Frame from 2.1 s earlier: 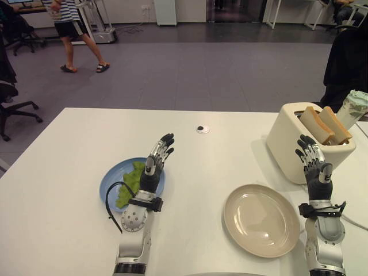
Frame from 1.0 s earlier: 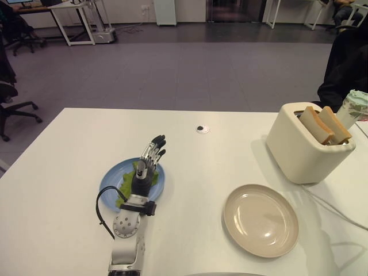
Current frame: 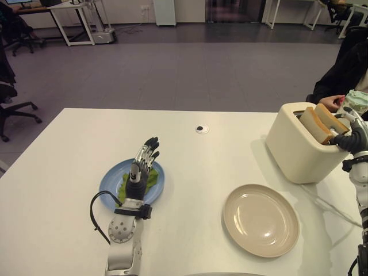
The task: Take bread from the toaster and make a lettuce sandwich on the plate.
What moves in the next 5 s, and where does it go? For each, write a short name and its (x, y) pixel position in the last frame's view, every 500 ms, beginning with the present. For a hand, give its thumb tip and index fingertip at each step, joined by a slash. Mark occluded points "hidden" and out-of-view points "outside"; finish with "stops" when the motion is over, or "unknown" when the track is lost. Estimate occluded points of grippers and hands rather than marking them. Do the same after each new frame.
slice of white bread: (330, 123) (331, 123) (332, 126) (332, 127) (332, 126) (333, 123) (324, 134) (300, 166) (276, 197) (262, 216) (262, 216)
green lettuce leaf: (137, 183) (137, 183) (137, 183) (137, 183) (137, 183) (137, 183) (137, 183) (137, 183) (137, 183) (136, 182) (147, 182)
left robot hand: (135, 166)/(156, 138) (134, 166)/(156, 137) (133, 167)/(154, 137) (131, 168)/(153, 138) (129, 168)/(151, 138) (129, 168)/(151, 138) (131, 168)/(148, 139) (135, 168)/(142, 141) (139, 167)/(135, 144) (137, 175)/(129, 152) (139, 190)/(138, 169)
right robot hand: (331, 130)/(344, 108) (331, 129)/(339, 113) (334, 129)/(340, 116) (335, 128)/(339, 119) (334, 127)/(341, 119) (333, 126)/(342, 116) (326, 132)/(333, 122) (309, 148)/(308, 142) (292, 164)/(283, 162) (299, 160)/(272, 157) (337, 131)/(283, 119)

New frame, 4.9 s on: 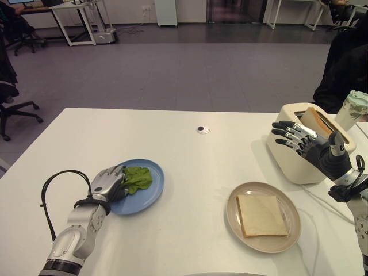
slice of white bread: (317, 128) (317, 128) (317, 128) (317, 128) (316, 128) (316, 127) (321, 117) (323, 103) (282, 210) (270, 203) (261, 198)
green lettuce leaf: (135, 180) (196, 190) (258, 200) (269, 206) (269, 206) (269, 207) stops
left robot hand: (127, 189)/(125, 167) (188, 195)/(190, 177) (249, 201)/(255, 186) (265, 210)/(273, 184) (275, 215)/(274, 181) (259, 200)/(255, 166) (233, 186)/(227, 155) (236, 186)/(230, 151) (243, 187)/(238, 140) (247, 191)/(242, 144) (246, 192)/(241, 145)
right robot hand: (336, 133)/(279, 122) (340, 123)/(299, 108) (344, 113)/(319, 93) (331, 114)/(331, 94) (325, 119)/(335, 101) (317, 129)/(330, 114) (325, 124)/(333, 111) (344, 104)/(346, 96) (294, 200)/(285, 185) (283, 192)/(274, 178) (279, 173)/(266, 166)

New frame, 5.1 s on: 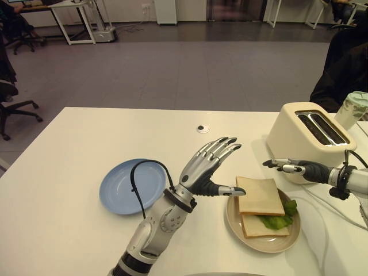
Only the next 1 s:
left robot hand: (246, 192)/(241, 145) (230, 225)/(230, 200) (215, 258)/(219, 255)
right robot hand: (278, 169)/(264, 164) (295, 222)/(285, 215) (312, 275)/(305, 267)

